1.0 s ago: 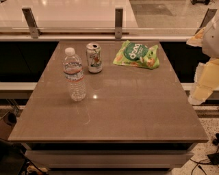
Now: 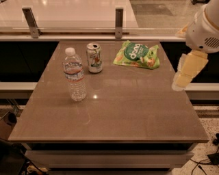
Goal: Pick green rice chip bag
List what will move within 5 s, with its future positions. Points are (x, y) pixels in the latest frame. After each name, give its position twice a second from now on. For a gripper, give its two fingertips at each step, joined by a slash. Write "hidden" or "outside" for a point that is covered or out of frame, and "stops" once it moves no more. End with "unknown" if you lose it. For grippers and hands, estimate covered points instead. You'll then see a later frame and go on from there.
robot gripper: (177, 89)/(177, 35) (164, 78)/(168, 30) (156, 71)/(164, 27) (152, 66)/(159, 28) (146, 65)/(153, 31) (141, 66)/(148, 36) (141, 68)/(146, 41) (139, 69)/(144, 43) (136, 69)/(143, 44) (134, 68)/(141, 47) (134, 66)/(140, 49)

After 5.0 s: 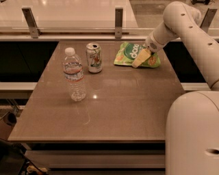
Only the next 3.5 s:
green rice chip bag: (137, 56) (137, 55) (137, 55) (137, 52) (138, 49) (138, 45) (138, 40) (139, 34)
robot gripper: (134, 66)/(140, 49) (134, 64)/(139, 52) (134, 64)/(138, 54) (134, 60)/(138, 52) (134, 57)/(138, 49) (135, 54)/(138, 46) (135, 48)/(138, 41) (135, 43)/(138, 36)

